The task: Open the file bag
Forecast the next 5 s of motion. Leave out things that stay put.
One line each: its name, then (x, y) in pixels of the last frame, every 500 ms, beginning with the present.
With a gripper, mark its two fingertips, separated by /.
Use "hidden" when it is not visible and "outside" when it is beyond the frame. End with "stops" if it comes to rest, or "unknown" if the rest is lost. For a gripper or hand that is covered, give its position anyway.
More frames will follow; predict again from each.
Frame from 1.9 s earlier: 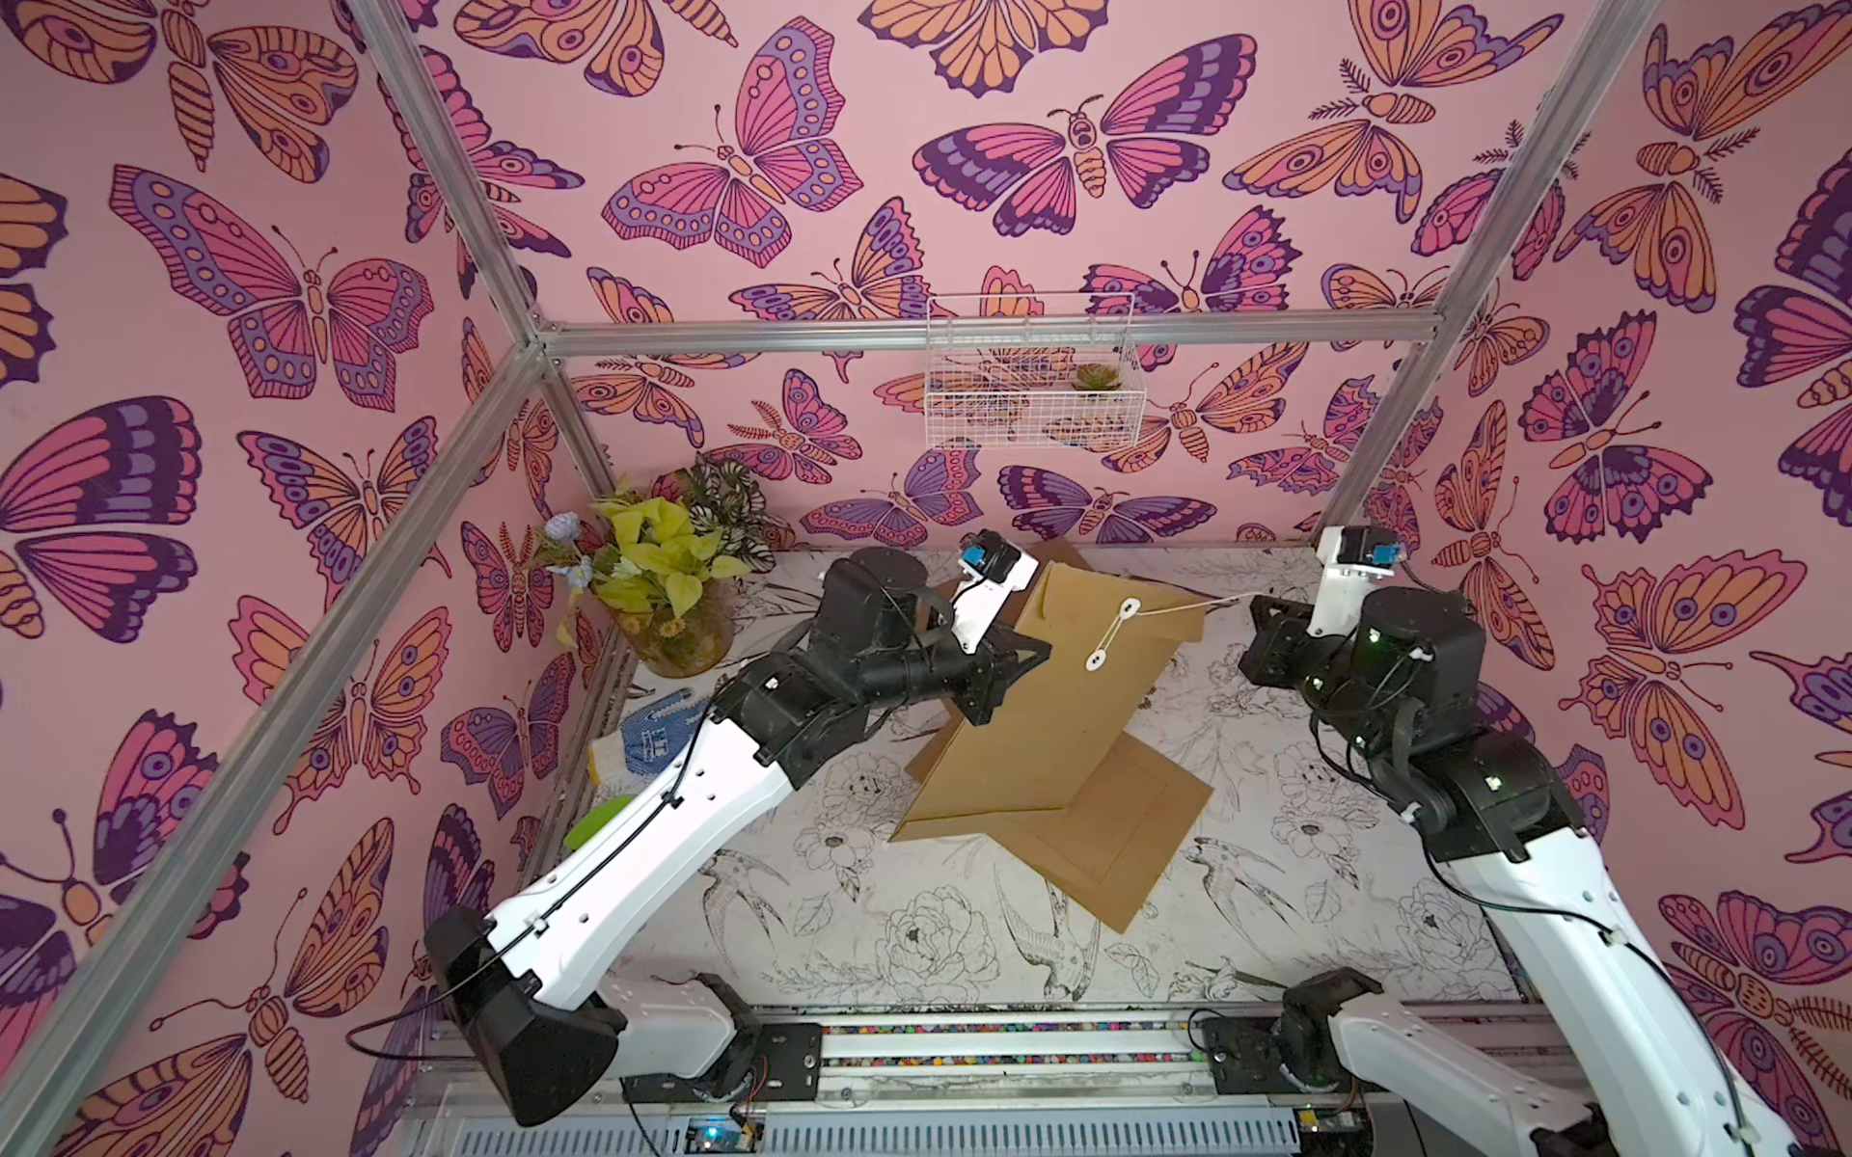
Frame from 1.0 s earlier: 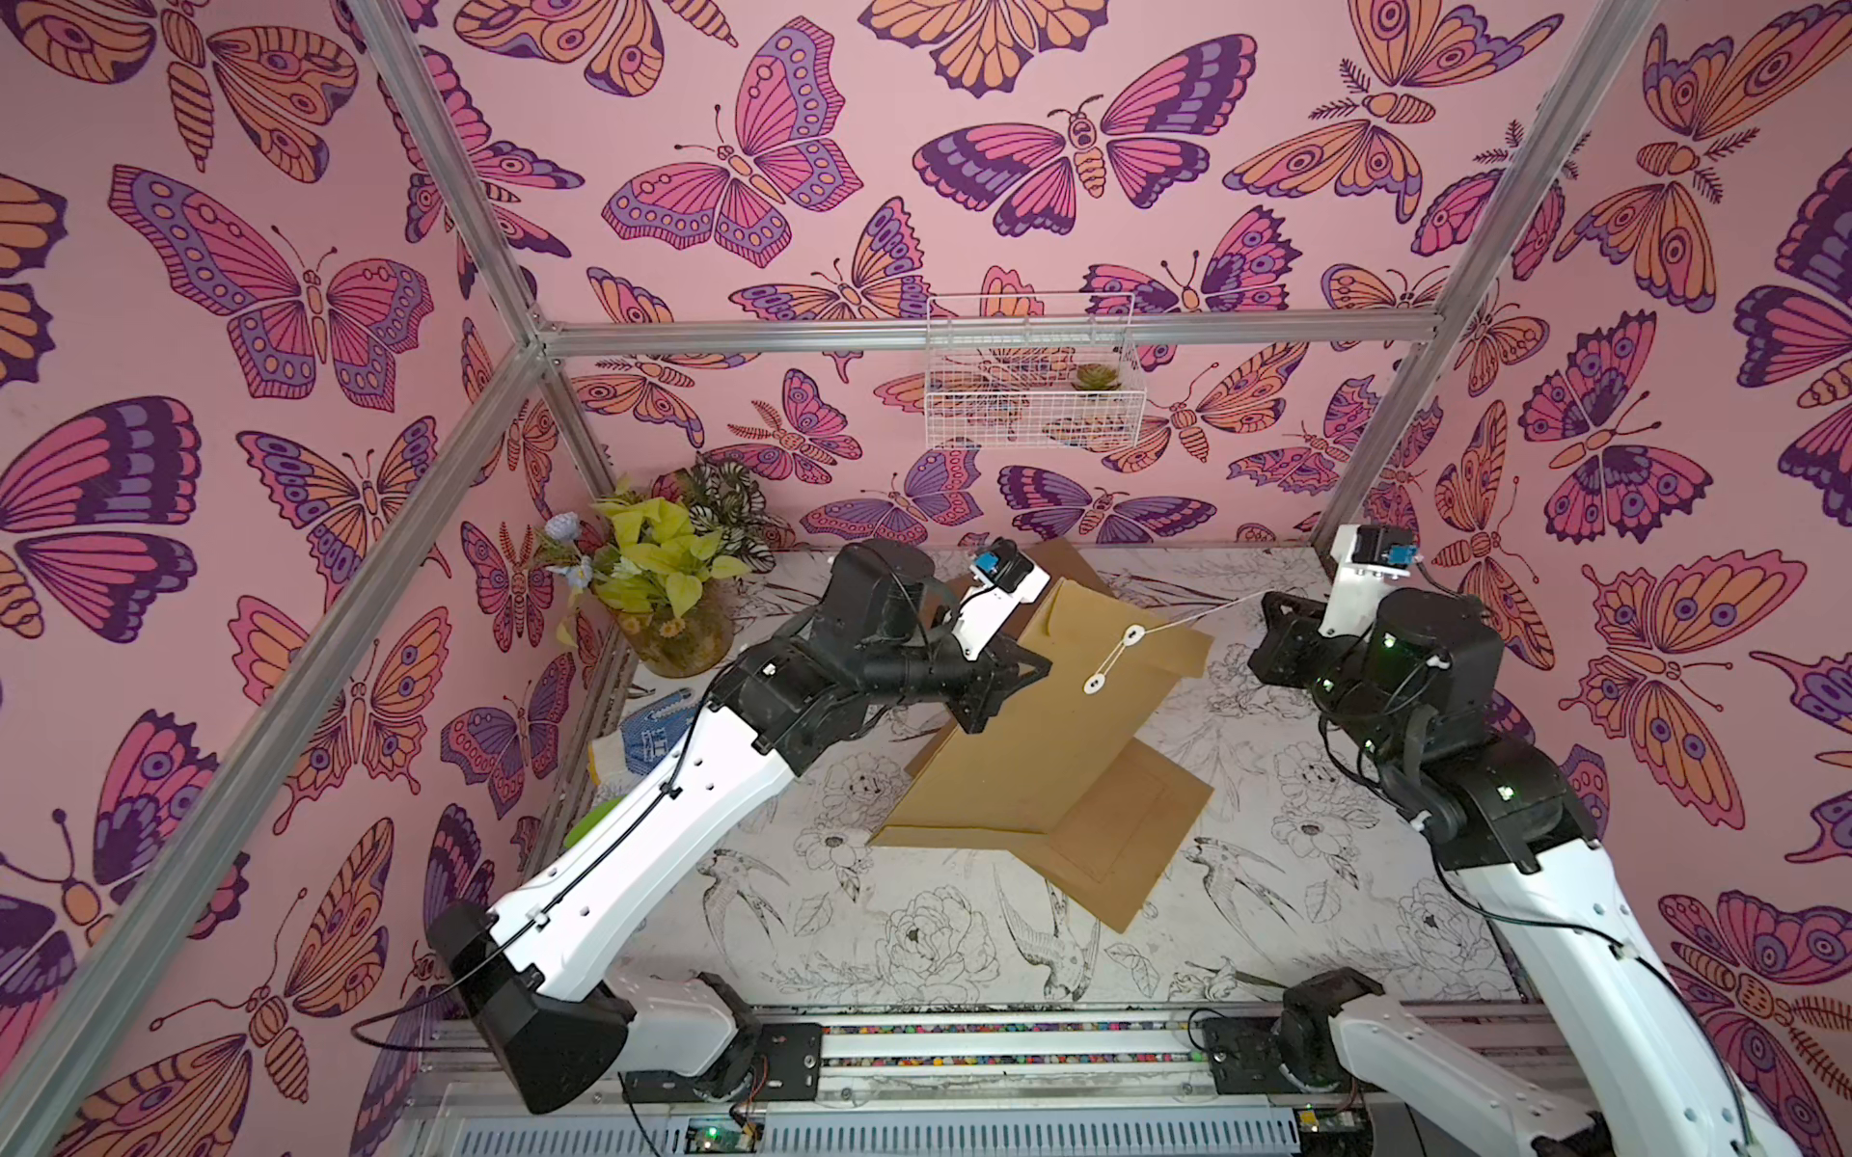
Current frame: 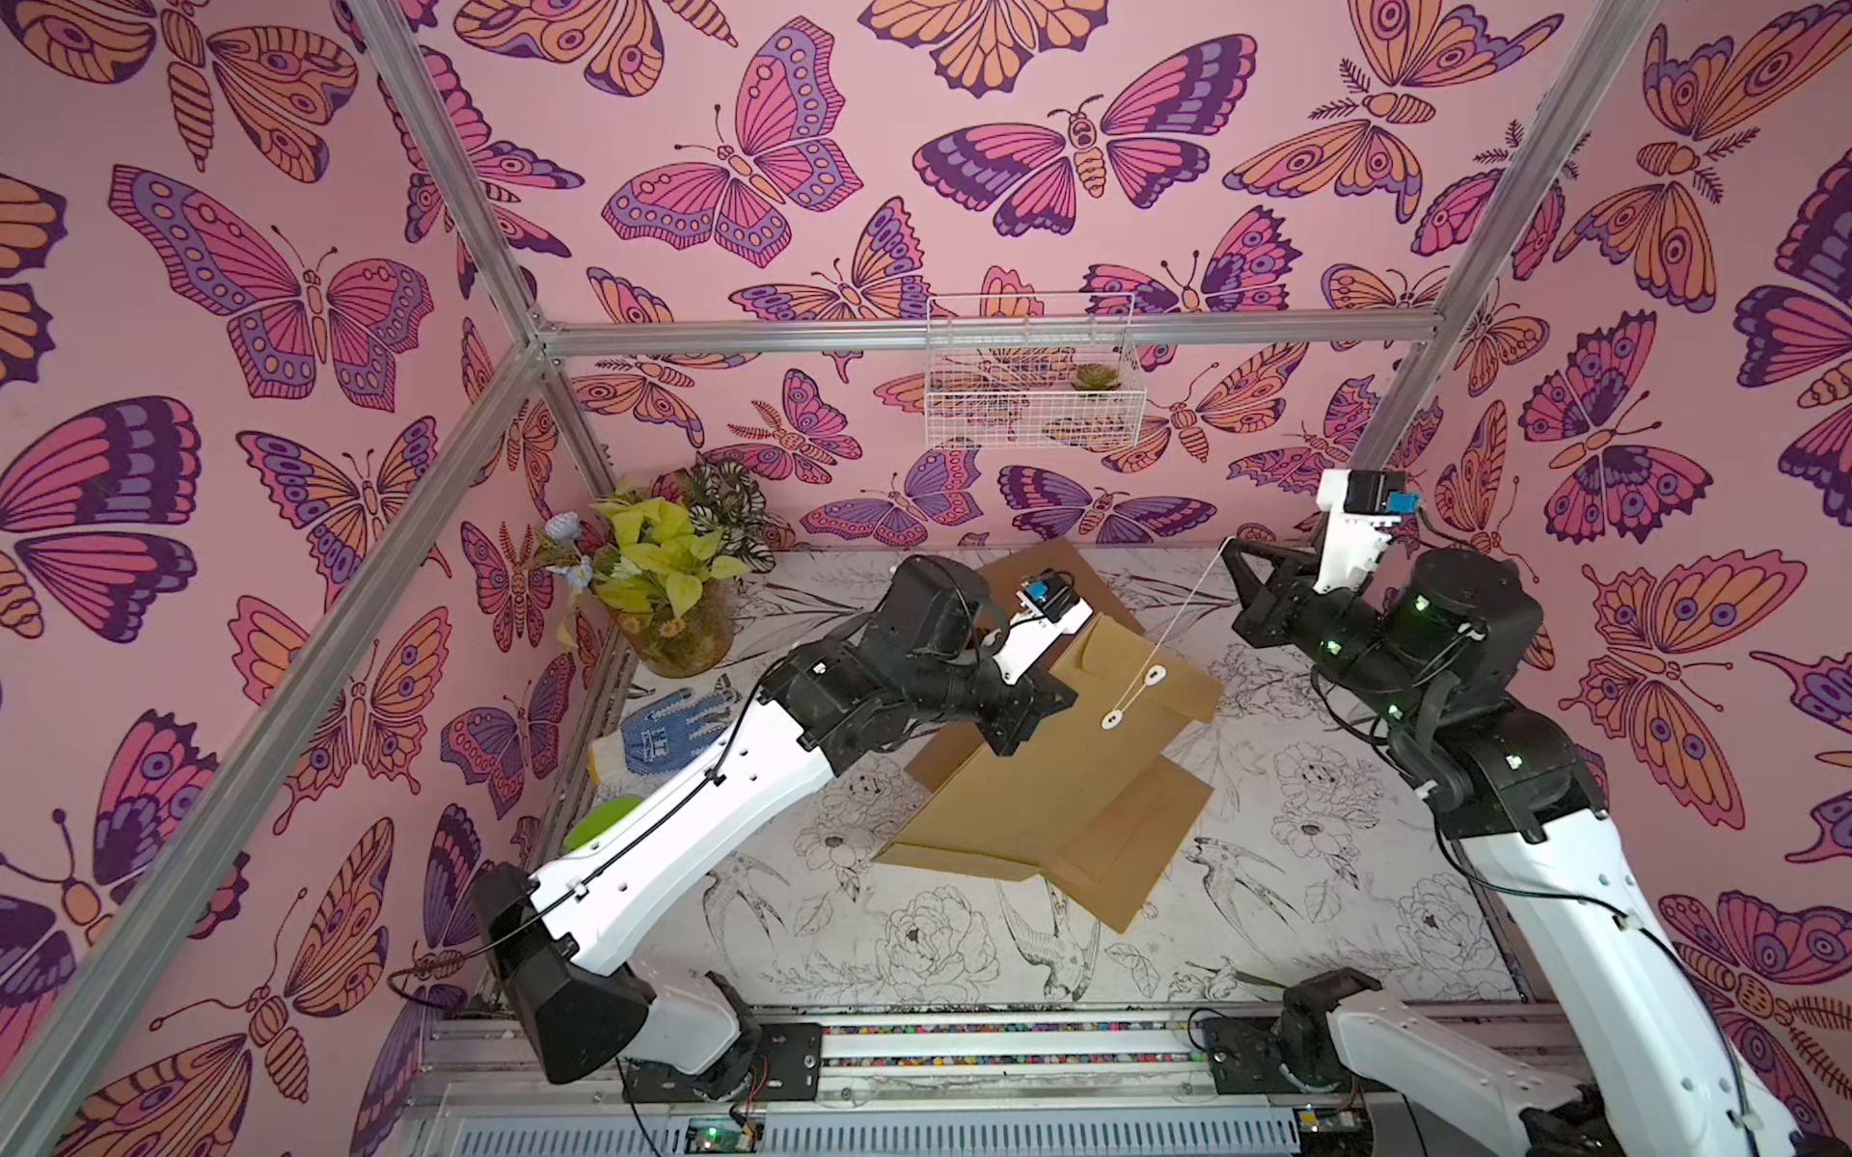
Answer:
kraft file bag with string closure: (1053, 743) (1043, 690) (1031, 646) (1024, 618) (1014, 594) (992, 578) (975, 573) (968, 573) (967, 571) (987, 577) (1006, 579)
robot's left gripper: (1072, 697)/(1073, 698) (1061, 673)/(1062, 674) (1028, 586)/(1029, 587) (1015, 571)/(1017, 571) (992, 543)/(993, 544) (963, 529)/(964, 529) (946, 525)/(947, 525) (941, 527)/(942, 527) (938, 524)/(940, 524) (947, 534)/(949, 534) (967, 532)/(968, 532)
robot's right gripper: (1226, 543)/(1227, 543) (1173, 534)/(1174, 534) (1123, 443)/(1123, 443) (1070, 503)/(1070, 503) (1062, 551)/(1062, 551) (1065, 586)/(1066, 586) (1056, 619)/(1057, 618) (1039, 650)/(1040, 650) (1047, 682)/(1047, 682) (1078, 690)/(1079, 690) (1079, 668)/(1080, 667)

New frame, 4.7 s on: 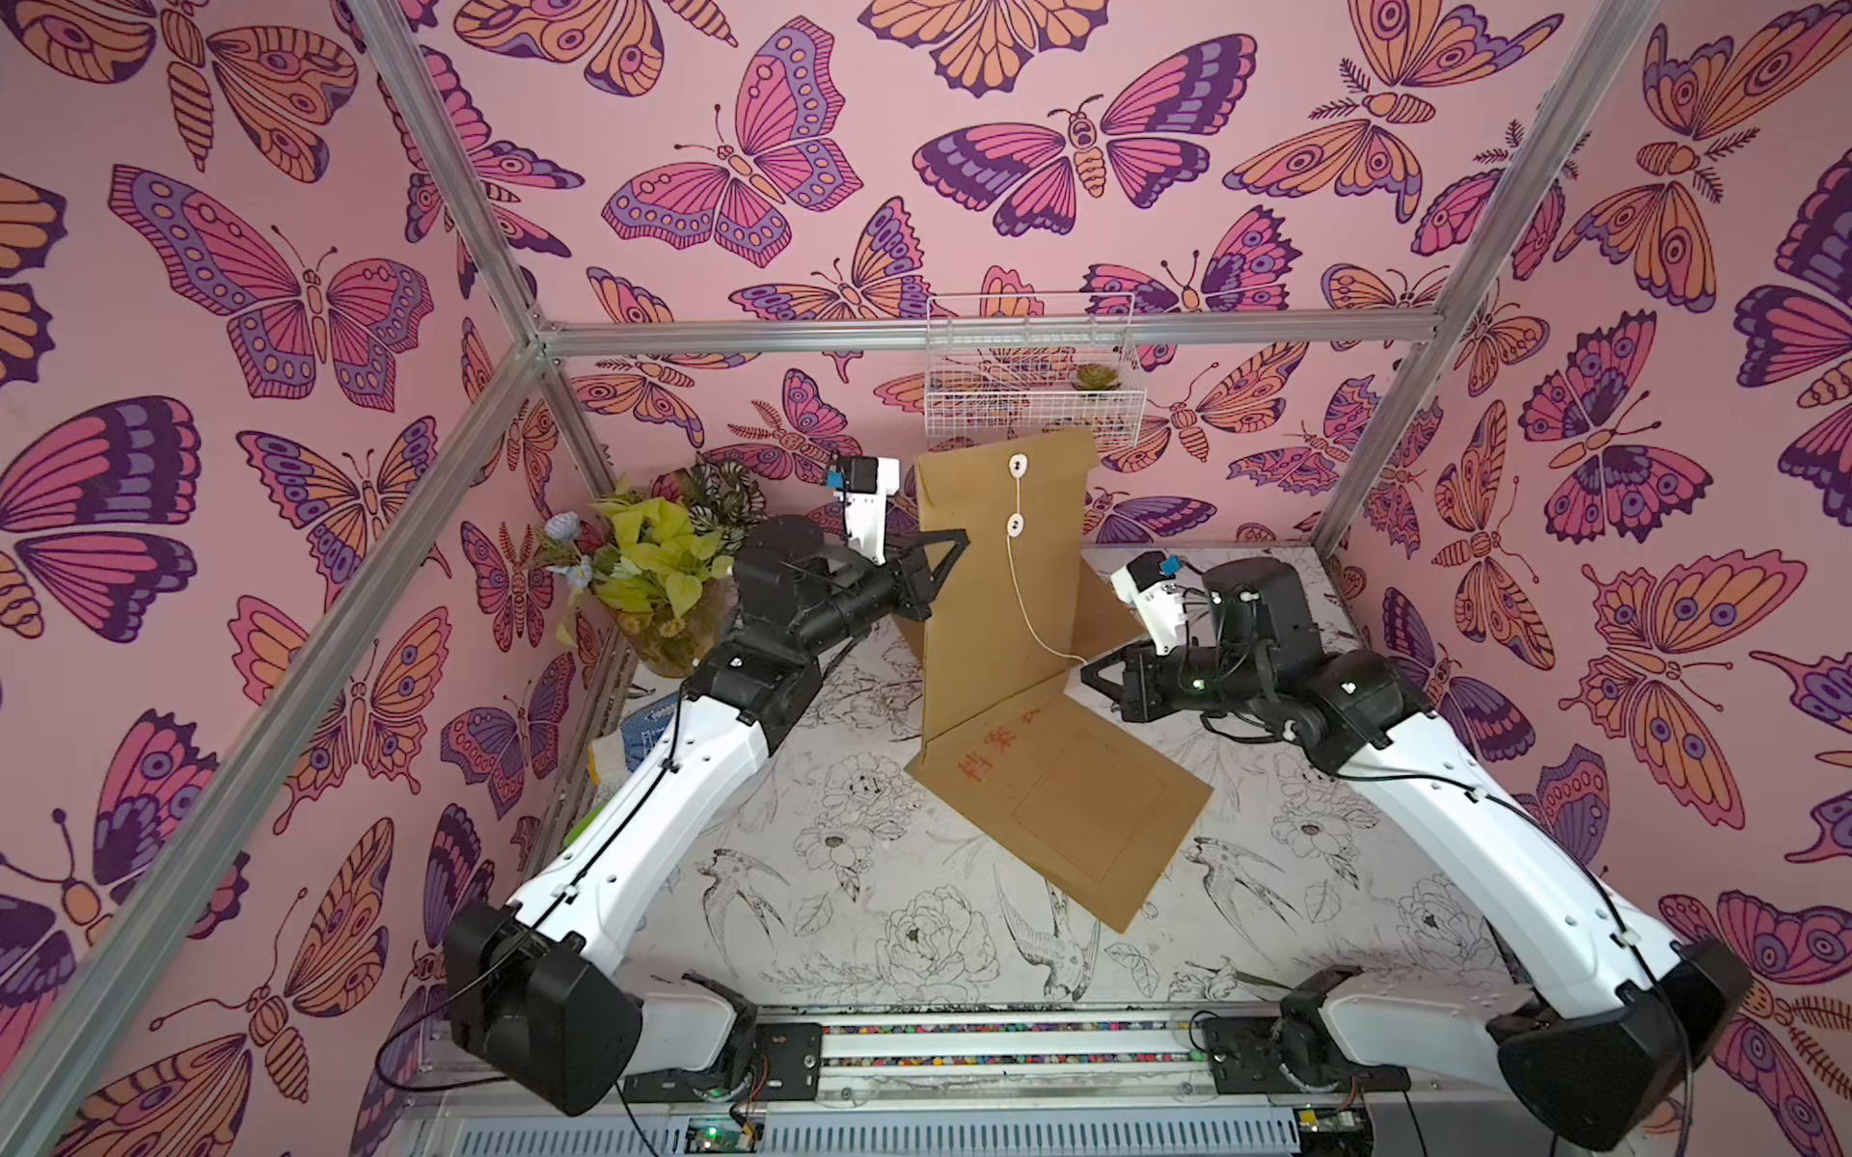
kraft file bag with string closure: (1001, 581) (1008, 578) (1013, 579) (1013, 587) (996, 642) (985, 676) (996, 704) (999, 715) (1003, 719) (999, 701) (957, 635)
robot's left gripper: (964, 535)/(965, 535) (968, 530)/(969, 531) (967, 534)/(968, 534) (964, 541)/(965, 541) (957, 582)/(957, 583) (959, 617)/(960, 618) (973, 642)/(974, 643) (977, 653)/(978, 653) (978, 661)/(979, 662) (979, 655)/(980, 656) (917, 591)/(918, 592)
robot's right gripper: (1082, 675)/(1083, 675) (1085, 673)/(1087, 673) (1115, 678)/(1116, 678) (1129, 685)/(1130, 685) (1205, 621)/(1206, 621) (1285, 505)/(1286, 505) (1230, 413)/(1231, 413) (1158, 398)/(1159, 398) (1127, 462)/(1158, 466) (1124, 543)/(1189, 563) (1214, 525)/(1256, 563)

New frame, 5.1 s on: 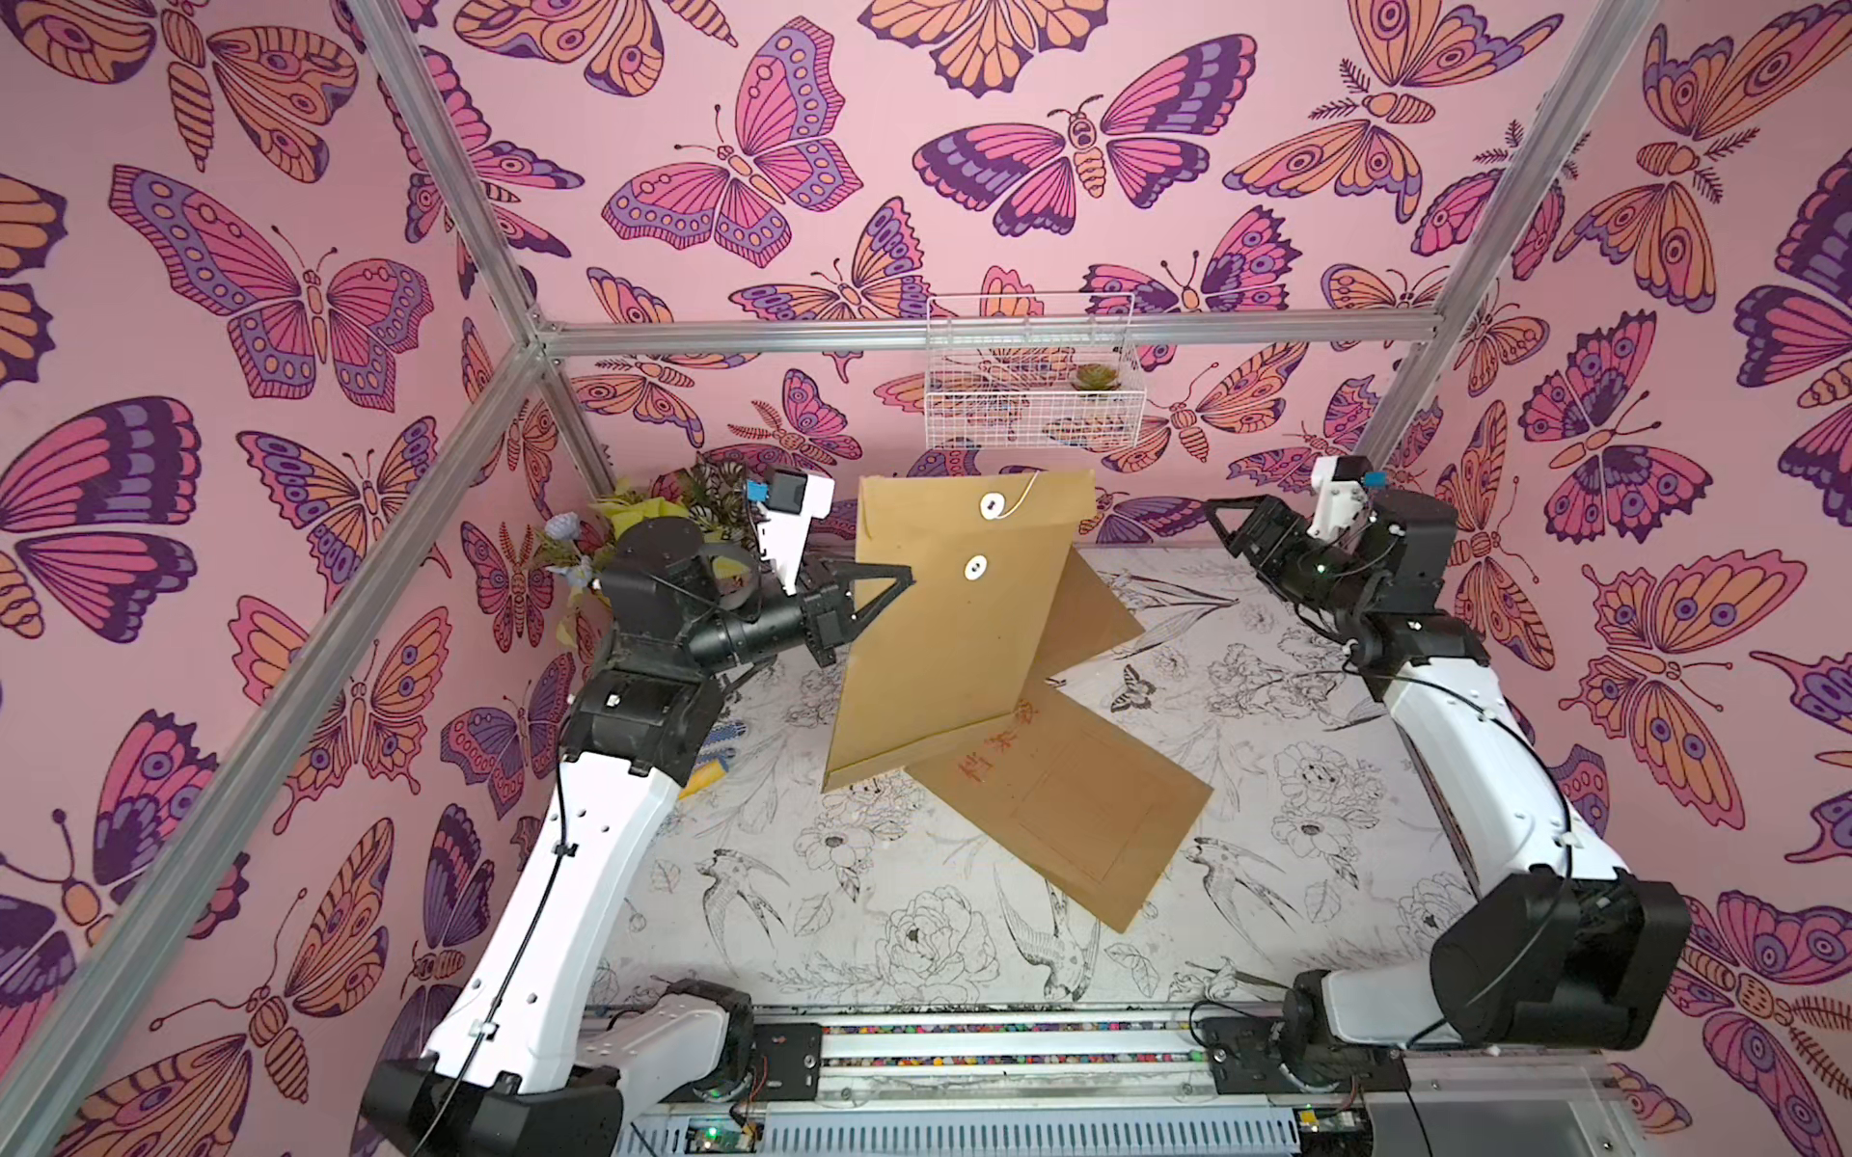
kraft file bag with string closure: (949, 622) (978, 571) (1013, 559) (1029, 567) (1031, 581) (1030, 584) (1023, 570) (1022, 562) (1037, 555) (1057, 546) (1077, 538)
robot's left gripper: (911, 573)/(911, 574) (922, 510)/(922, 511) (964, 494)/(965, 495) (993, 529)/(994, 531) (997, 537)/(998, 539) (989, 552)/(989, 554) (977, 524)/(978, 525) (971, 520)/(972, 521) (973, 519)/(974, 520) (965, 514)/(966, 516) (859, 552)/(931, 584)
robot's right gripper: (1207, 506)/(1240, 539) (1207, 483)/(1224, 476) (1210, 510)/(1231, 496) (1179, 514)/(1191, 491) (1170, 497)/(1184, 473) (1183, 473)/(1193, 445) (1184, 453)/(1177, 428) (1192, 442)/(1180, 424) (1167, 451)/(1162, 442) (1173, 453)/(1173, 452) (1148, 505)/(1148, 504)

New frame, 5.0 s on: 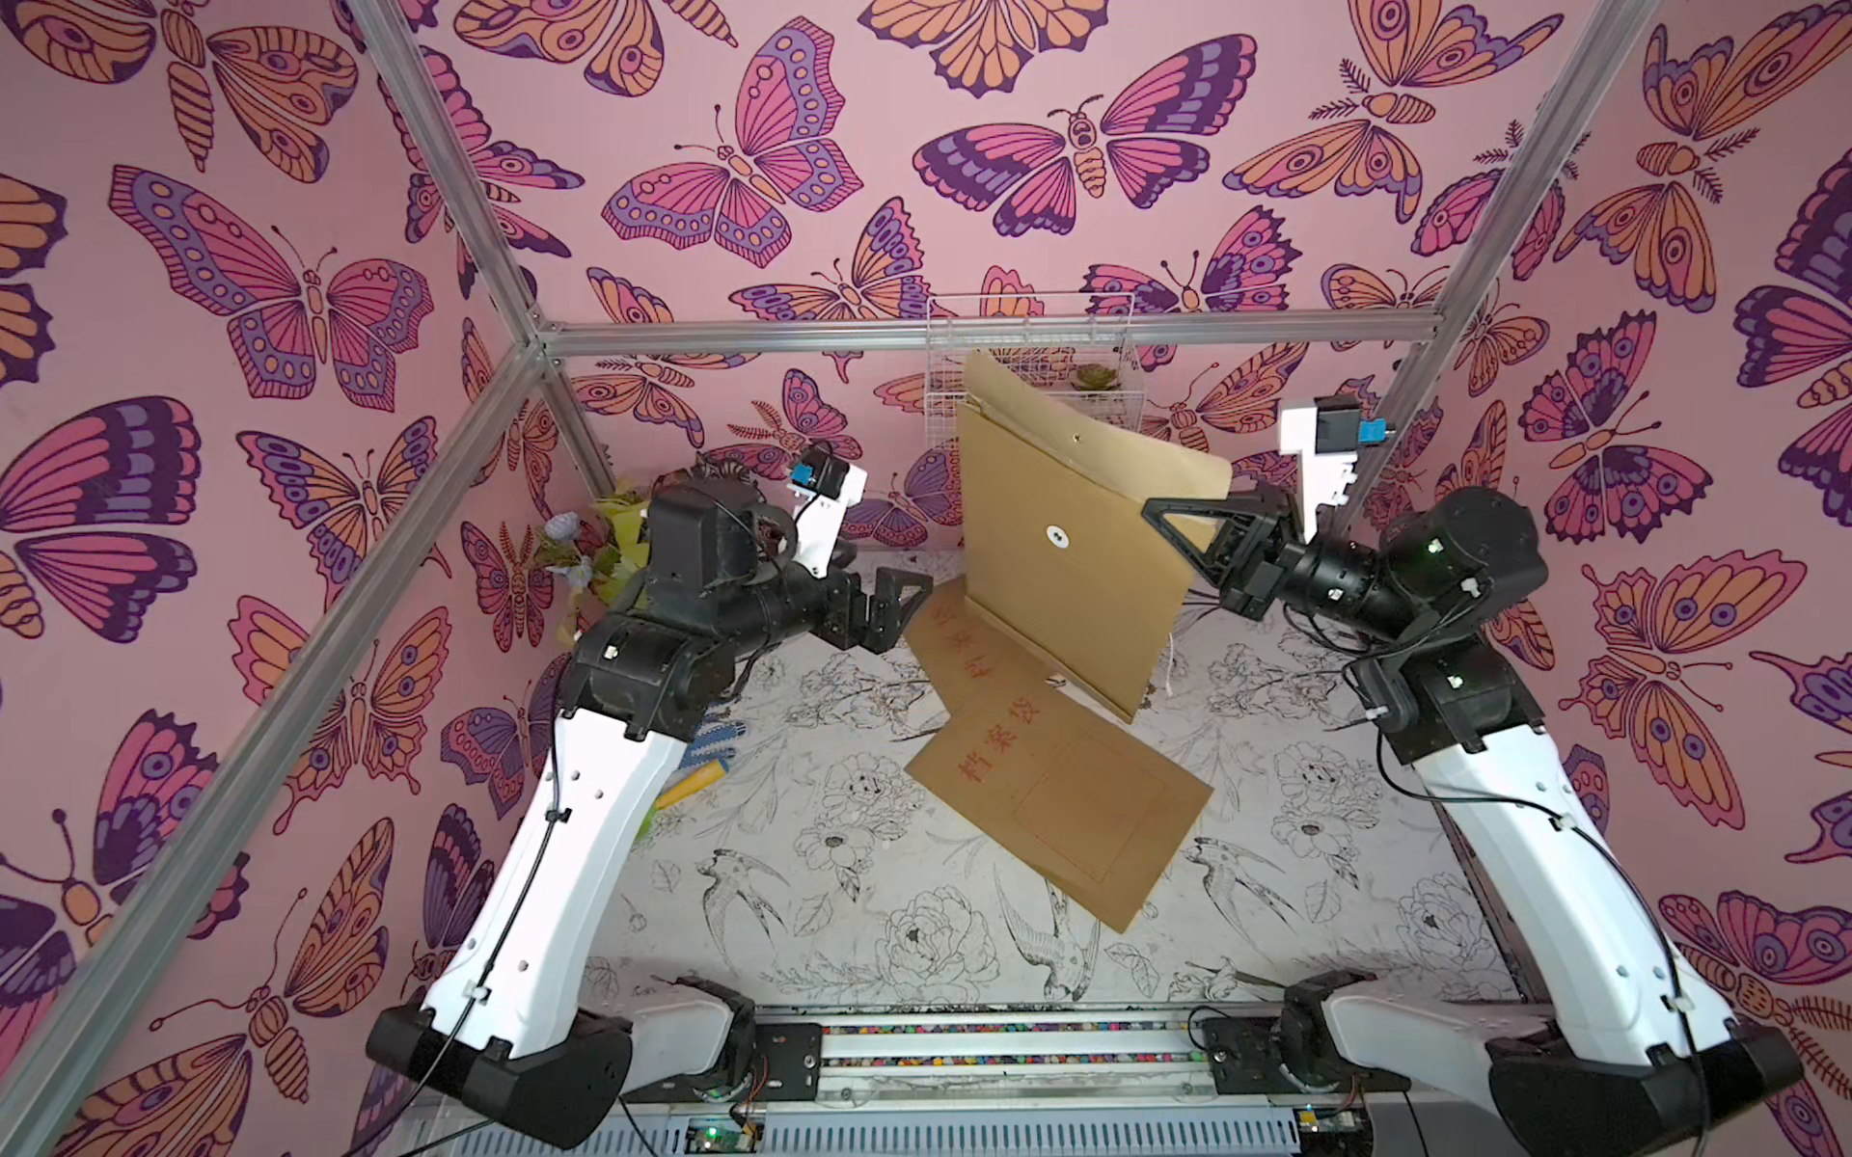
kraft file bag with string closure: (1077, 538) (1024, 667) (971, 796) (937, 798) (877, 799) (848, 805) (828, 819) stops
robot's left gripper: (859, 552)/(931, 584) (761, 703)/(843, 698) (773, 731)/(850, 715) (800, 748)/(866, 723) (792, 792)/(846, 763) (786, 803)/(835, 775) (785, 807)/(833, 779) (786, 812)/(835, 783) (785, 811)/(835, 783) (780, 807)/(830, 778) (770, 766)/(837, 737)
robot's right gripper: (1148, 505)/(1148, 504) (1042, 594)/(1043, 593) (1013, 681)/(1014, 681) (981, 673)/(982, 673) (922, 672)/(923, 672) (890, 686)/(891, 686) (877, 700)/(878, 700) (887, 710)/(902, 712) (898, 716)/(907, 717) (887, 703)/(896, 704) (898, 672)/(948, 679)

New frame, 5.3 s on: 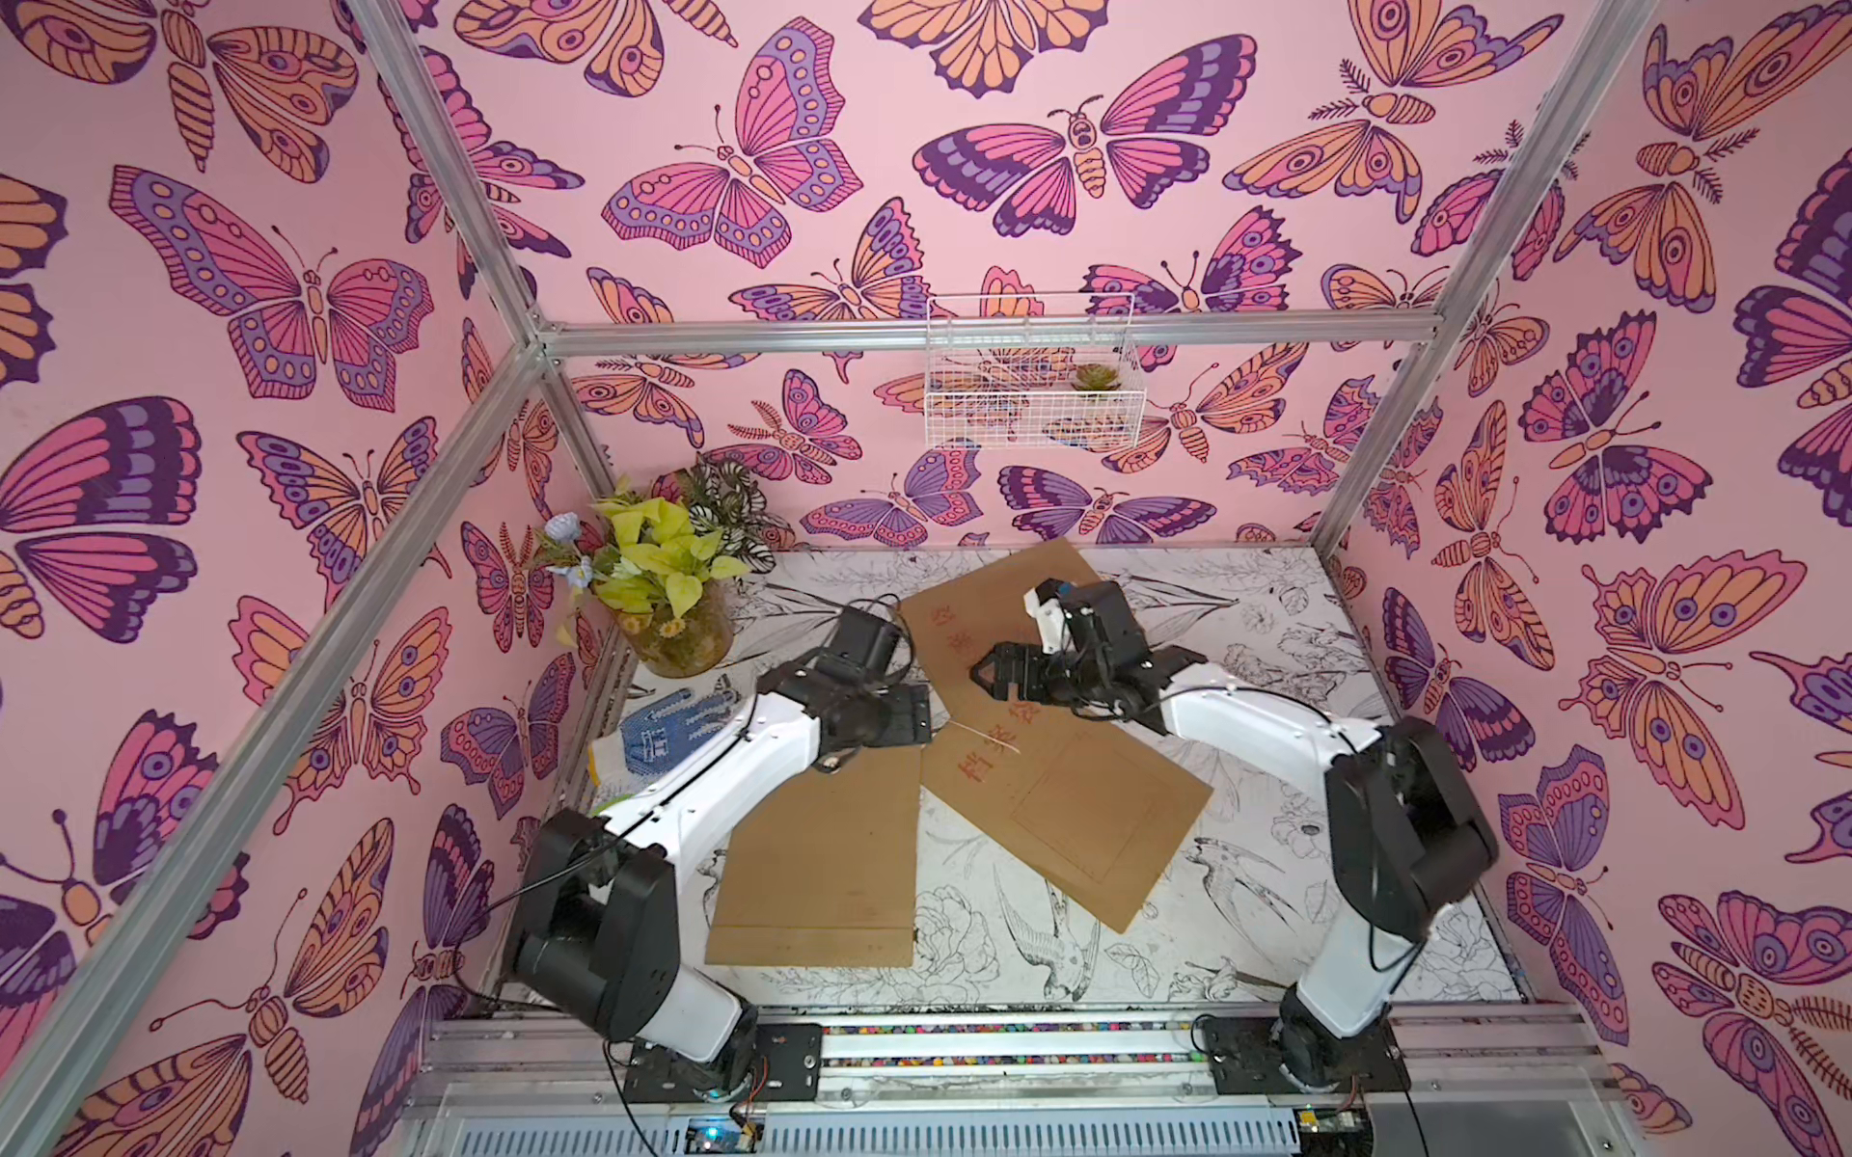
kraft file bag with red lettering: (1013, 622) (1013, 622) (1013, 622) (1028, 620) (1069, 625) (1075, 626) (1081, 627) (1091, 628) stops
robot's left gripper: (861, 725)/(924, 719) (975, 750)/(1007, 752) (1001, 744)/(1024, 745) (1023, 740)/(1046, 743) (1027, 739)/(1070, 746) (1011, 772)/(1050, 777) (1001, 801)/(1037, 805) (1009, 776)/(1044, 777) (1008, 758)/(1050, 760) (966, 817)/(1017, 816) (977, 809)/(1027, 806)
robot's right gripper: (973, 673)/(1026, 679) (1071, 698)/(1087, 705) (1030, 636)/(1036, 638) (1059, 656)/(1061, 657) (1127, 673)/(1129, 674) (1126, 713)/(1151, 728) (1130, 720)/(1159, 742) (1143, 750)/(1169, 776) (1146, 772)/(1172, 799) stops

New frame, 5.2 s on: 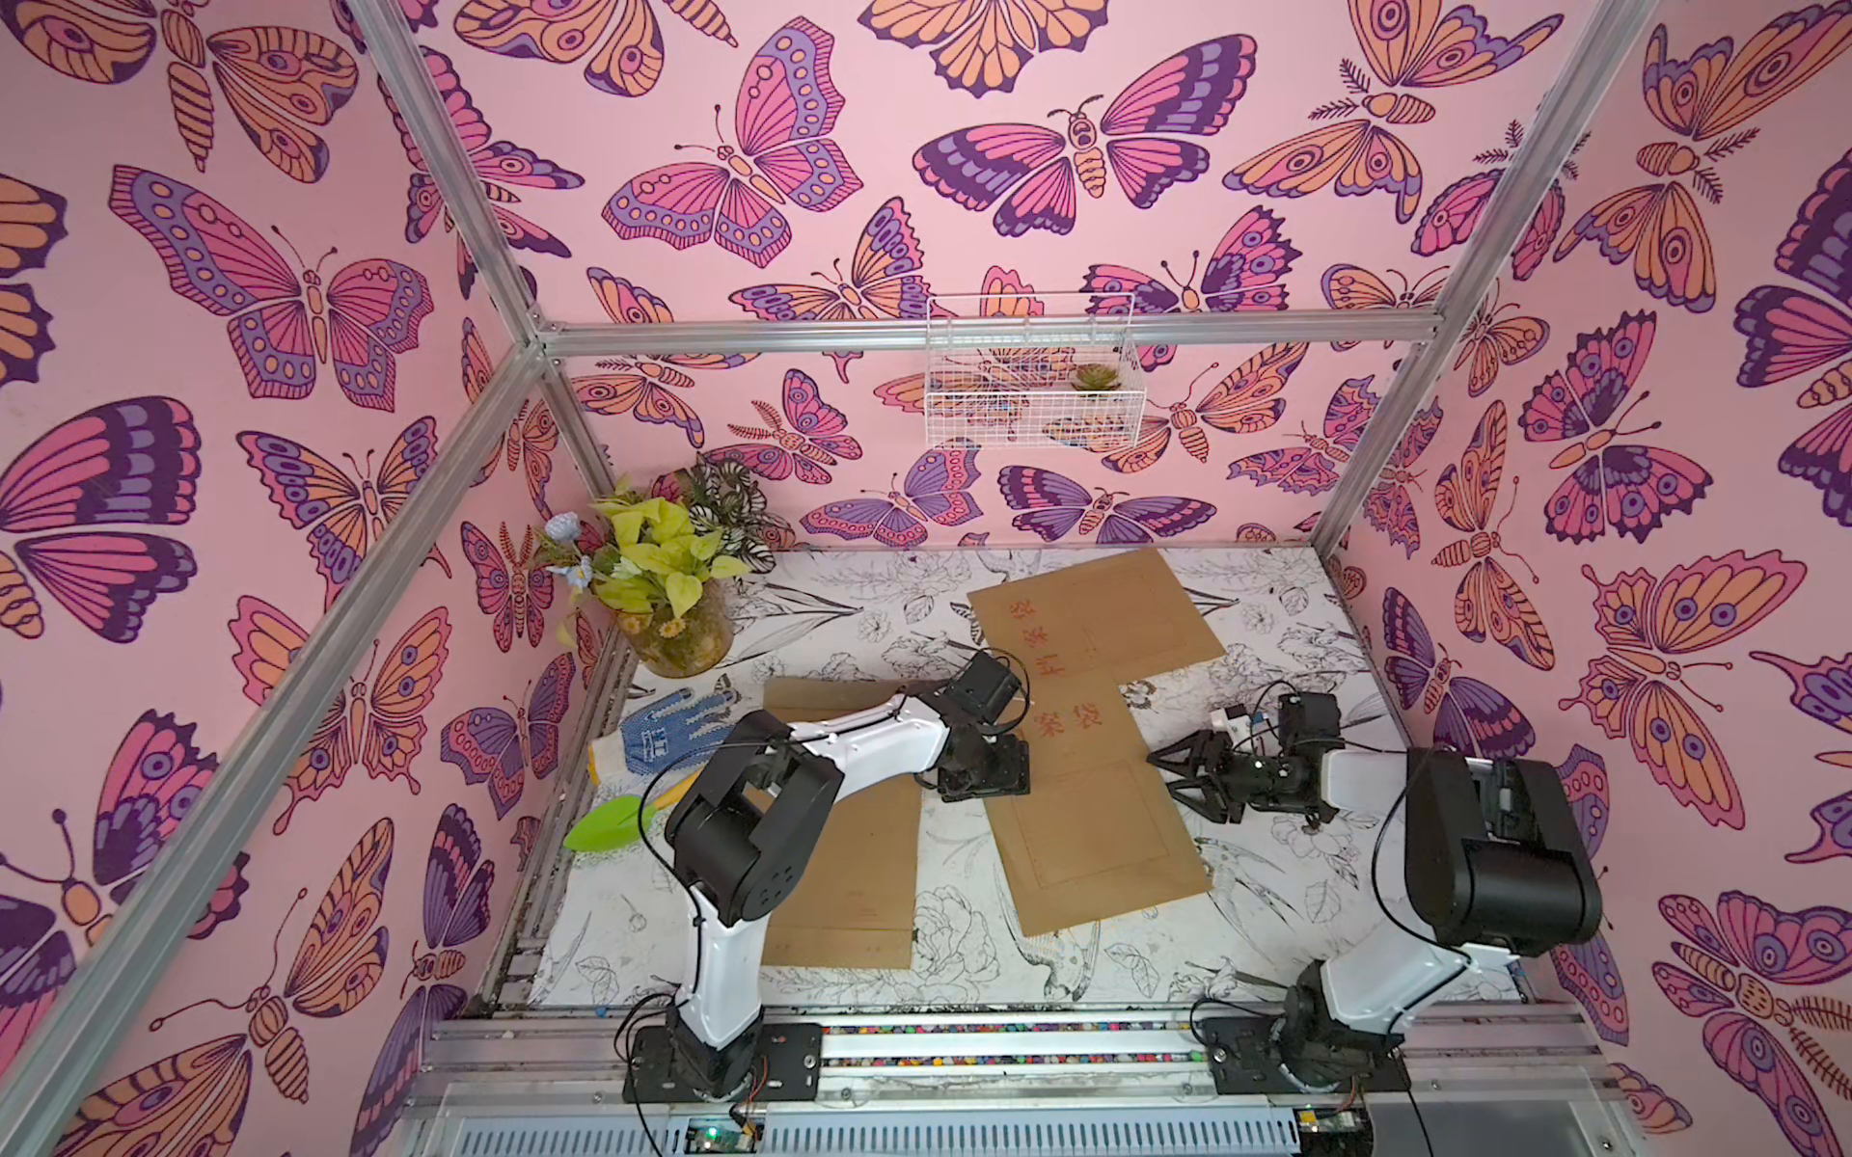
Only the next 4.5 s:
kraft file bag with red lettering: (1091, 798) (1082, 787) (1089, 783) (1103, 767) (1150, 712) (1201, 671) (1186, 671) (1192, 688) (1163, 671) (1144, 647)
robot's left gripper: (981, 793)/(1029, 788) (983, 769)/(1029, 763) (989, 765)/(1034, 760) (974, 725)/(1027, 726) (1071, 687)/(1135, 731) (1127, 726)/(1186, 801) (1146, 712)/(1179, 766) (1167, 729)/(1171, 736) (1117, 701)/(1118, 703) (1082, 667)/(1083, 668)
robot's right gripper: (1149, 760)/(1164, 789) (1150, 756)/(1160, 783) (1152, 772)/(1156, 784) (1174, 762)/(1175, 763) (1212, 708)/(1213, 710) (1249, 673)/(1250, 675) (1242, 680)/(1242, 682) (1238, 682)/(1238, 684) (1265, 599)/(1285, 644) (1253, 607)/(1290, 636)

